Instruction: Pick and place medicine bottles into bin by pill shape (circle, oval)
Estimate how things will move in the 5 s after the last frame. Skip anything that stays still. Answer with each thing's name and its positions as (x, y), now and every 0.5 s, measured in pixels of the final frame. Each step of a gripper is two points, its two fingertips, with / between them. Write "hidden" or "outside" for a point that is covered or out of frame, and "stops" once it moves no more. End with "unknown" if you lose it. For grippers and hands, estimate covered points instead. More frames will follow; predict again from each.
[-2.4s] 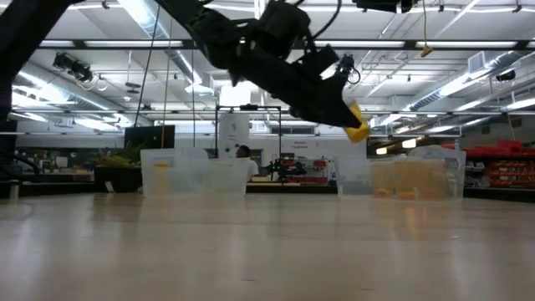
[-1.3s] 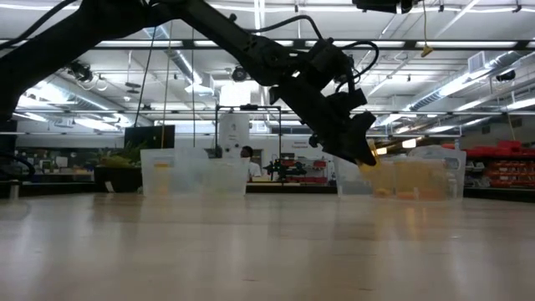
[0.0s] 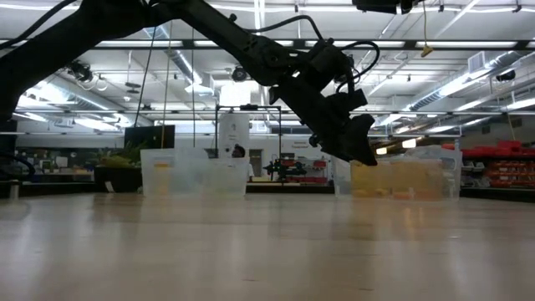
robot's left gripper: (360, 162)/(376, 163) (368, 144)/(384, 144) (344, 137)/(353, 139) (295, 138)/(296, 141) (253, 86)/(251, 87) (222, 41)/(219, 42) (196, 22)/(196, 22) (164, 73)/(164, 73) (147, 74)/(144, 72) (144, 68)/(142, 67) (143, 44)/(143, 44)
robot's right gripper: (353, 2)/(357, 6) (353, 3)/(357, 7) (355, 10)/(359, 13) outside (364, 2)/(356, 9) (363, 11)/(355, 18) (363, 24)/(356, 29) (368, 22)/(359, 29) (375, 68)/(366, 79) (386, 69)/(377, 83) (398, 54)/(386, 68)

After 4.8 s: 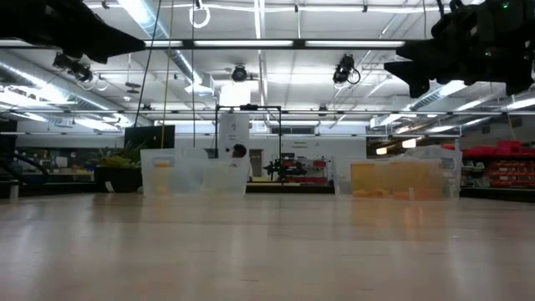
robot's left gripper: (144, 44)/(144, 44) (137, 65)/(137, 65) (142, 76)/(142, 76) (139, 71)/(138, 71) (139, 73)/(137, 72) (135, 98)/(135, 98) (133, 111)/(131, 109) (133, 111)/(131, 109) (131, 72)/(130, 70) (128, 55)/(126, 53) (128, 56)/(126, 53)
robot's right gripper: (395, 51)/(383, 65) (397, 38)/(385, 52) (394, 71)/(385, 84) (396, 63)/(386, 79) (411, 54)/(398, 71) (429, 75)/(411, 86) (424, 80)/(410, 88) (424, 80)/(410, 88) (424, 66)/(411, 76) (436, 20)/(422, 35) (424, 62)/(414, 72)

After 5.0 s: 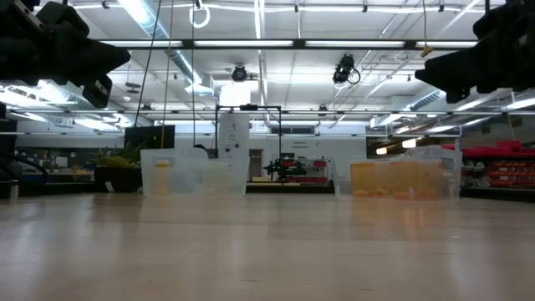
robot's right gripper: (424, 62)/(414, 72) (422, 68)/(413, 76) (416, 73)/(409, 81) (413, 90)/(407, 96) (412, 113)/(406, 116) (412, 114)/(406, 117) (412, 114)/(406, 117) (412, 113)/(406, 117) (414, 82)/(408, 89) (416, 74)/(409, 81) (416, 74)/(409, 81)

